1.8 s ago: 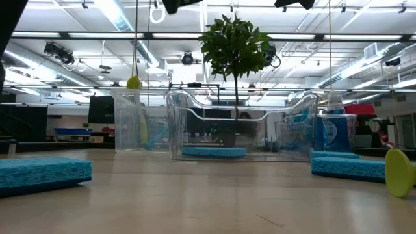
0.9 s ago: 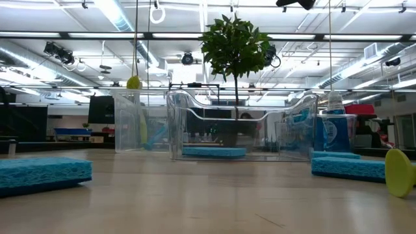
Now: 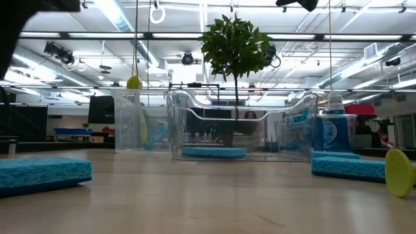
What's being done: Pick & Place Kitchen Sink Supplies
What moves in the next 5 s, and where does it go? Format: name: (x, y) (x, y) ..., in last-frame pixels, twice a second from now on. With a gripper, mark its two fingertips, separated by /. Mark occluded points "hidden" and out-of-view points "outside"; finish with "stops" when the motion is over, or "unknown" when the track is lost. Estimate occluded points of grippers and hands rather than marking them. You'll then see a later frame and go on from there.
blue sponge: (40, 176) (40, 176) (40, 176) (39, 175) (38, 173) (37, 175) (36, 177) (37, 179) (40, 170) (78, 141) (139, 103)
robot's left gripper: outside (41, 81)/(2, 72) (34, 114)/(17, 100) (46, 121)/(47, 106) (19, 161)/(22, 151) (16, 156)/(17, 146) (16, 148)/(15, 140) (5, 167)/(2, 160) (6, 164)/(6, 163) (95, 89)/(95, 89) (173, 46)/(173, 46)
robot's right gripper: outside/(277, 5) outside/(277, 4) outside/(277, 4) outside/(276, 4) (278, 15)/(278, 22) (276, 13)/(276, 20) stops

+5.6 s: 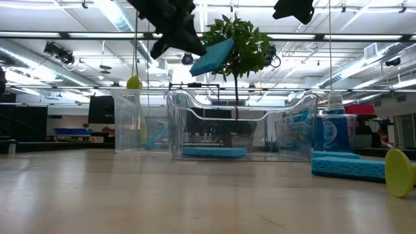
blue sponge: (212, 57) (228, 89) (248, 139) (254, 146) (259, 152) stops
robot's left gripper: (204, 54)/(204, 54) (218, 72)/(220, 70) (219, 67)/(225, 56) (237, 16)/(241, 2) (236, 11)/outside (234, 10)/outside outside outside outside stops
robot's right gripper: (275, 11)/(274, 18) (276, 12)/(275, 19) (292, 27)/(290, 33) (332, 43)/(330, 49) (348, 43)/(346, 48) (399, 2)/(392, 15) outside outside outside outside outside

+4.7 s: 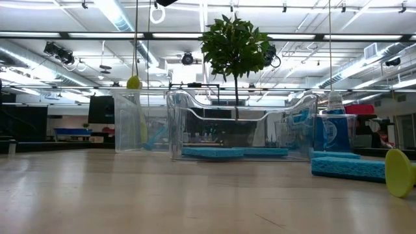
yellow dish brush: (404, 174) (404, 174) (404, 174) (404, 174) (404, 174) (404, 174) (404, 174) (413, 176) (401, 86) (350, 14) (322, 18)
robot's right gripper: outside outside outside outside outside outside outside outside outside (336, 9)/(336, 13) (281, 13)/(281, 16)

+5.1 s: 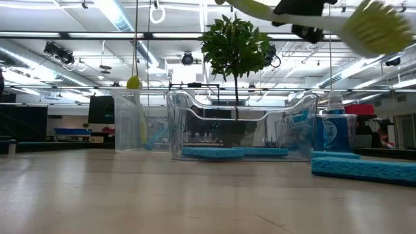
yellow dish brush: (318, 22) (268, 56) (244, 36) (228, 7) (218, 5) (219, 4) (221, 4) (224, 3) (214, 2) (192, 9) (175, 23)
robot's left gripper: outside outside outside outside outside outside outside outside outside outside (181, 22)/(184, 18)
robot's right gripper: (275, 18)/(275, 20) (255, 50)/(255, 51) (234, 25)/(234, 26) outside outside outside outside outside outside outside outside

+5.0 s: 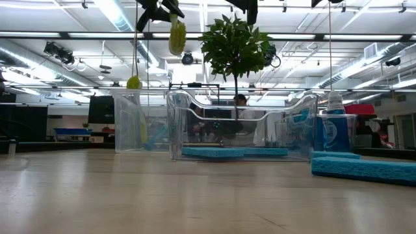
yellow dish brush: (175, 23) (172, 50) (171, 71) (171, 81) (173, 89) (174, 94) (174, 95) (165, 105) (163, 116) stops
robot's left gripper: (181, 22)/(184, 18) (171, 50)/(175, 46) (165, 75)/(169, 71) (159, 86)/(163, 82) (155, 89)/(161, 83) (146, 98)/(155, 91) (145, 98)/(155, 92) (146, 106)/(160, 97) (160, 96)/(173, 82) (181, 47)/(186, 28) (188, 17)/(189, 7)

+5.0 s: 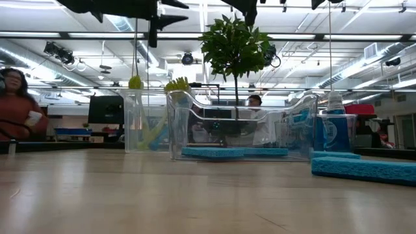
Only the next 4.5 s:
robot's left gripper: (188, 17)/(189, 7) outside outside outside outside outside outside outside outside outside
robot's right gripper: outside outside outside outside (347, 4)/(347, 4) (348, 39)/(348, 39) (352, 74)/(352, 74) (349, 87)/(349, 87) (357, 110)/(357, 110) (353, 133)/(354, 134)

